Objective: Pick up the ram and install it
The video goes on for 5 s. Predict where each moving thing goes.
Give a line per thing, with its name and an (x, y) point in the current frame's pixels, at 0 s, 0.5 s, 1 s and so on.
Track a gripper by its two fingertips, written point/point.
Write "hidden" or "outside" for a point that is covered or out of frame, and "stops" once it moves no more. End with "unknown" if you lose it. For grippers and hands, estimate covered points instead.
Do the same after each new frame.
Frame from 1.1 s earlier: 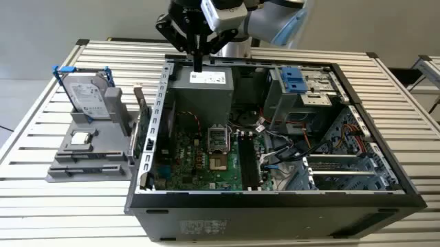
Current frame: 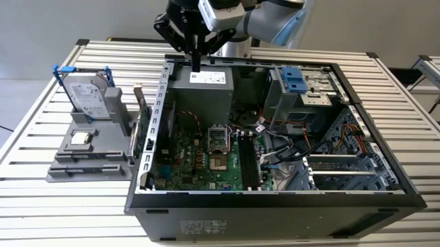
gripper: (198, 69)/(198, 69) (197, 69)/(197, 69) (196, 69)/(196, 69) (195, 69)/(195, 69) (194, 69)/(194, 69) (192, 69)/(192, 69) (188, 69)/(188, 69) (186, 69)/(186, 69) (183, 69)/(183, 69) (181, 69)/(181, 69) (179, 69)/(179, 69)

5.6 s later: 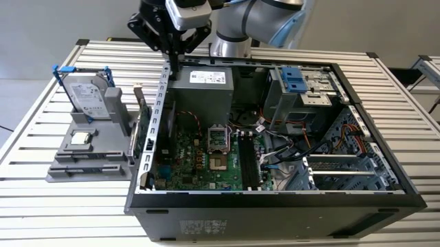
gripper: (176, 69)/(176, 69) (175, 69)/(175, 69) (174, 69)/(174, 69) (172, 69)/(172, 69) (170, 69)/(170, 69) (168, 69)/(168, 69) (166, 69)/(166, 69) (163, 69)/(163, 69) (161, 68)/(161, 68) (158, 68)/(158, 68) (155, 68)/(155, 68)

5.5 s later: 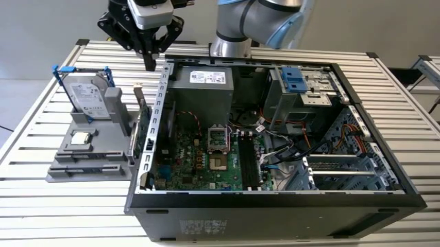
gripper: (152, 68)/(152, 68) (149, 68)/(149, 68) (146, 68)/(146, 68) (144, 68)/(144, 68) (141, 68)/(141, 68) (139, 68)/(139, 68) (136, 68)/(136, 68) (133, 68)/(133, 68) (130, 68)/(130, 68) (126, 68)/(126, 68) (121, 68)/(121, 68)

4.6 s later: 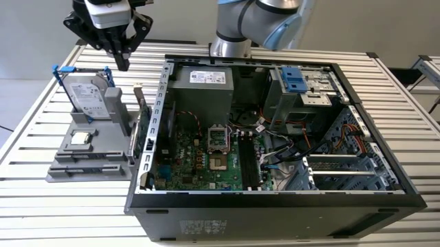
gripper: (125, 68)/(125, 68) (120, 68)/(120, 68) (117, 68)/(117, 68) (114, 68)/(114, 68) (112, 68)/(112, 68) (108, 68)/(108, 68) (104, 68)/(104, 68) (100, 68)/(100, 68) (97, 67)/(97, 67) (95, 67)/(95, 67) (92, 67)/(92, 67)

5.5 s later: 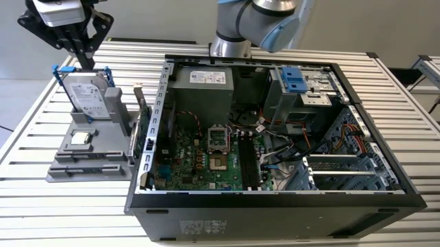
gripper: (89, 67)/(89, 67) (86, 67)/(86, 67) (83, 67)/(83, 67) (79, 67)/(79, 67) (76, 67)/(76, 67) (73, 67)/(73, 67) (70, 67)/(70, 67) (68, 67)/(68, 67) stops

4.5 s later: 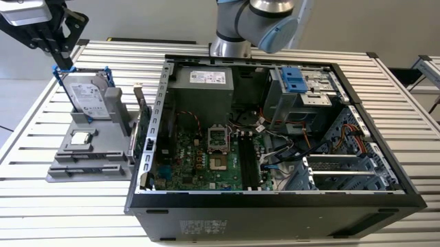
gripper: (67, 67)/(67, 67) (67, 69)/(67, 69) (66, 71)/(66, 71) (65, 73)/(65, 73) (63, 74)/(63, 74) (62, 76)/(62, 76) (61, 78)/(61, 78) (60, 80)/(60, 80) (59, 82)/(59, 82) (57, 84)/(57, 84) (56, 86)/(56, 86)

